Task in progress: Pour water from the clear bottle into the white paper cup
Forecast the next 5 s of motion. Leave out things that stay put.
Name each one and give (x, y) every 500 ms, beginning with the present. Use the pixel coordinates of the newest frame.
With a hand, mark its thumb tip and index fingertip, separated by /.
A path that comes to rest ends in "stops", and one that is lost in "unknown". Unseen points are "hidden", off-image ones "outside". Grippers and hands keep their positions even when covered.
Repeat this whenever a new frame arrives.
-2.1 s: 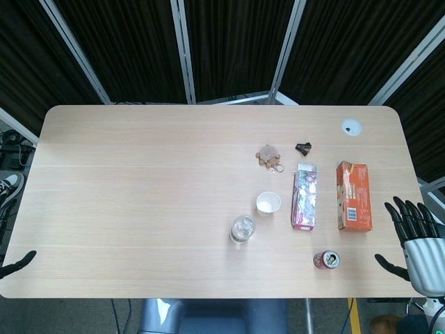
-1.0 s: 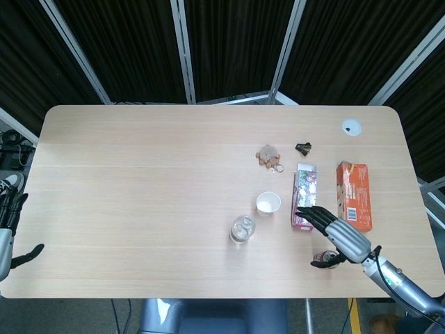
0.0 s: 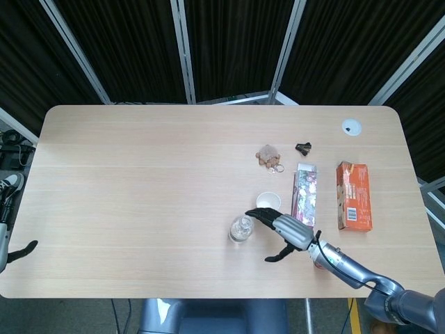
clear plastic bottle: (241, 229) (239, 228) (239, 228) (238, 228) (236, 227) (237, 227) (239, 225) (257, 214) (295, 196) (302, 194) (307, 186)
right robot hand: (265, 260)/(245, 213) (255, 255)/(238, 209) (248, 252)/(232, 206) (237, 248)/(224, 202) (232, 246)/(219, 203) (230, 244)/(219, 209) (231, 238)/(225, 221) (247, 227)/(242, 208) (287, 206)/(282, 185) (299, 207)/(292, 183) (304, 199)/(296, 176)

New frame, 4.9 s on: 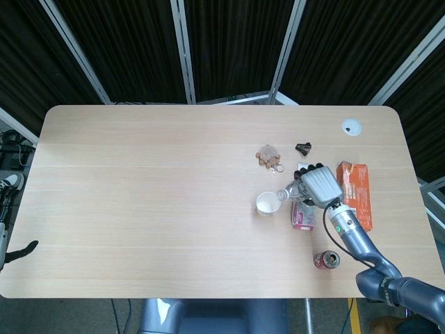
clear plastic bottle: (306, 189) (314, 178) (317, 175) (318, 173) (319, 171) (318, 171) (318, 171) (316, 172) (304, 177) (289, 184) (269, 204)
right robot hand: (302, 201)/(295, 178) (308, 193)/(300, 170) (309, 189)/(301, 165) (309, 188)/(300, 164) (309, 186)/(302, 162) (309, 186)/(301, 162) (309, 186)/(301, 162) (308, 186)/(301, 162) (298, 188)/(293, 165) (280, 194)/(277, 173) (259, 217)/(256, 197)

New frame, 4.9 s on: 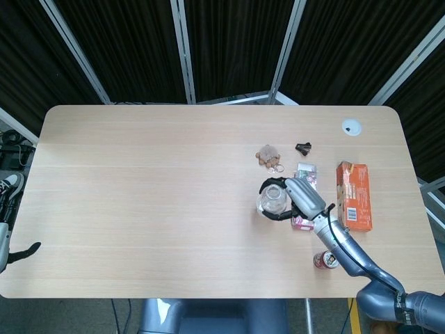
clear plastic bottle: (273, 200) (253, 221) (245, 230) (245, 233) (250, 234) (255, 235) (259, 233) (263, 231) (270, 229) stops
left robot hand: (40, 243)/(19, 193) (39, 242)/(18, 193) (39, 243)/(17, 193) (39, 243)/(18, 193) (40, 244)/(22, 193) (40, 244)/(24, 193) (41, 245)/(25, 194) (42, 246)/(27, 195) (44, 247)/(29, 196) (46, 248)/(31, 197) (42, 243)/(24, 192)
right robot hand: (263, 212)/(260, 193) (246, 234)/(241, 215) (238, 244)/(233, 224) (238, 246)/(232, 227) (242, 247)/(232, 222) (248, 251)/(234, 214) (251, 245)/(240, 200) (260, 241)/(247, 193) (284, 236)/(271, 188) (310, 232)/(298, 184) (346, 223)/(346, 176)

